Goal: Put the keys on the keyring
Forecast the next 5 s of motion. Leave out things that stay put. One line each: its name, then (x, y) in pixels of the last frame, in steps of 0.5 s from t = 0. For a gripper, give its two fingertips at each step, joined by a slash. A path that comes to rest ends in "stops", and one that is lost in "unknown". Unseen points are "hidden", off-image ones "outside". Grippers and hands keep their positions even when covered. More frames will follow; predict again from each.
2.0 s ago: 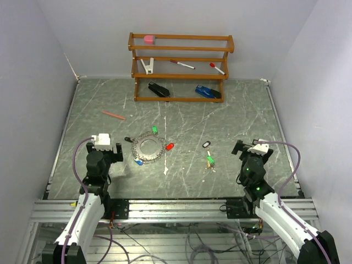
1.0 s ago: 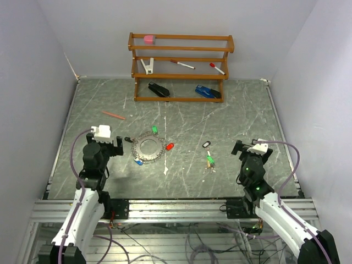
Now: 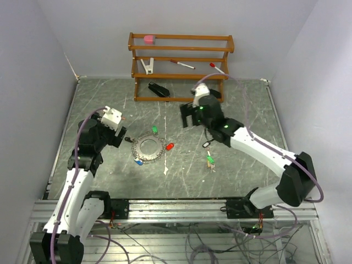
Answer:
robot's left gripper: (102, 122)/(120, 132) (98, 125)/(117, 133) (98, 128)/(116, 135) (98, 128)/(116, 136) (98, 128)/(116, 135) (98, 128)/(116, 136) (98, 128)/(116, 136) (98, 129)/(116, 136) (99, 129)/(117, 137) (100, 129)/(117, 137) (103, 130)/(120, 138)
robot's right gripper: (182, 116)/(200, 109) (162, 147)/(172, 140) (157, 155)/(163, 149) (157, 155)/(160, 152) (159, 154)/(159, 154) (157, 153)/(157, 152) (156, 157)/(157, 156) (155, 158)/(156, 157) (154, 156)/(156, 154) (152, 154)/(154, 152) (155, 153)/(156, 153)

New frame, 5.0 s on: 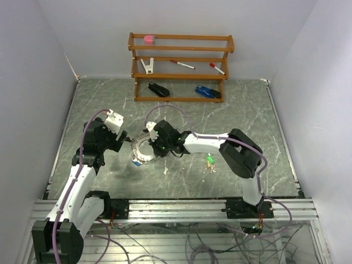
robot's right gripper: (155, 153)/(155, 153) (150, 151)/(151, 149) (142, 154)/(143, 153) (139, 160)/(141, 159) (136, 161)/(138, 160) (137, 160)/(137, 160) (136, 160)/(139, 157) (137, 161)/(139, 160) (137, 165)/(139, 163) stops

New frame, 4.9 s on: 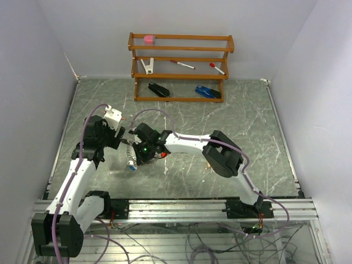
large metal keyring with tags: (143, 151) (144, 150) (146, 149) (151, 146) (155, 146) (155, 146) (155, 146) (154, 143) (154, 133) (153, 123) (152, 123)
robot's left gripper: (100, 130)/(117, 137) (100, 130)/(117, 137) (100, 130)/(117, 137) (101, 130)/(117, 137) (101, 130)/(118, 137) (101, 130)/(118, 137) (101, 130)/(118, 137) (102, 130)/(119, 137) (121, 104)/(135, 114) (135, 95)/(147, 103) (142, 93)/(150, 101)
robot's right gripper: (138, 164)/(139, 164) (135, 164)/(139, 163) (137, 160)/(139, 159) (150, 160)/(152, 160) (155, 158)/(157, 158) (152, 156)/(154, 156) (150, 158)/(154, 158) (153, 158)/(153, 158) (153, 131)/(153, 131) (156, 111)/(156, 111) (156, 107)/(157, 107)

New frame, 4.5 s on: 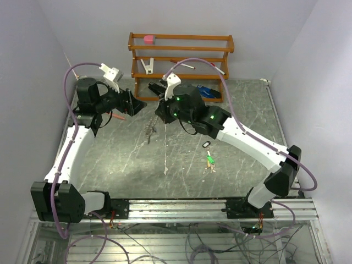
large metal keyring with tags: (153, 123) (152, 123) (150, 123) (149, 122) (151, 121) (152, 119) (155, 118) (156, 117) stops
robot's left gripper: (135, 97)/(147, 104) (141, 94)/(150, 101) (148, 96)/(152, 107) (152, 102)/(154, 115) (153, 106)/(154, 115) (154, 105)/(155, 116) (157, 106)/(157, 116) (158, 109)/(158, 114) stops
robot's right gripper: (156, 112)/(156, 111) (157, 107)/(157, 107) (154, 106)/(155, 106) (152, 105)/(153, 105) (151, 106)/(151, 105) (154, 106)/(154, 106) (153, 107)/(153, 107) (153, 107)/(153, 107) (154, 106)/(154, 106) stops

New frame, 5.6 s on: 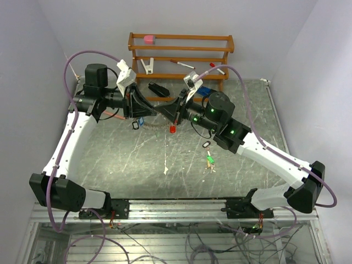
large metal keyring with tags: (156, 117) (155, 117) (155, 116) (158, 125) (157, 127) (155, 127) (157, 128) (160, 125) (162, 119) stops
robot's right gripper: (156, 107)/(156, 107) (158, 109)/(158, 108) (158, 108)/(158, 108) (158, 111)/(159, 111) (158, 110)/(158, 109) (158, 109)/(158, 109) (158, 108)/(158, 108) (158, 108)/(159, 108) (159, 107)/(159, 107) (159, 107)/(160, 107) (164, 107)/(164, 107)

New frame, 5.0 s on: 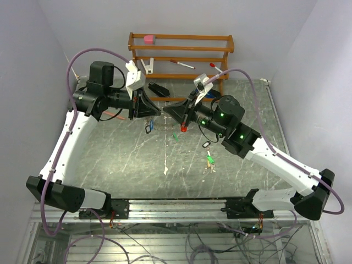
large metal keyring with tags: (164, 119) (163, 119) (158, 119) (150, 124) (148, 127) (147, 127) (147, 127) (147, 126) (147, 126) (147, 121) (145, 117)
key with black tag: (207, 147) (207, 147) (207, 147) (207, 147) (207, 147) (207, 147) (207, 148) (207, 148) (205, 146) (194, 129) (187, 134)
robot's left gripper: (160, 112)/(160, 112) (161, 113)/(161, 113) (159, 111)/(159, 111) (151, 119)/(151, 120) (149, 120)/(149, 121) (149, 121)/(149, 121) (149, 121)/(149, 121) (149, 120)/(149, 120) (149, 120)/(149, 120) (149, 115)/(149, 115) (148, 110)/(148, 110)
robot's right gripper: (164, 107)/(165, 107) (166, 108)/(166, 108) (167, 109)/(174, 104) (192, 116)/(208, 116) (205, 144)/(214, 142) (204, 148)/(210, 145) (206, 147)/(208, 146) (205, 146)/(208, 145) (205, 143)/(205, 143) (202, 111)/(202, 110) (185, 129)/(185, 129)

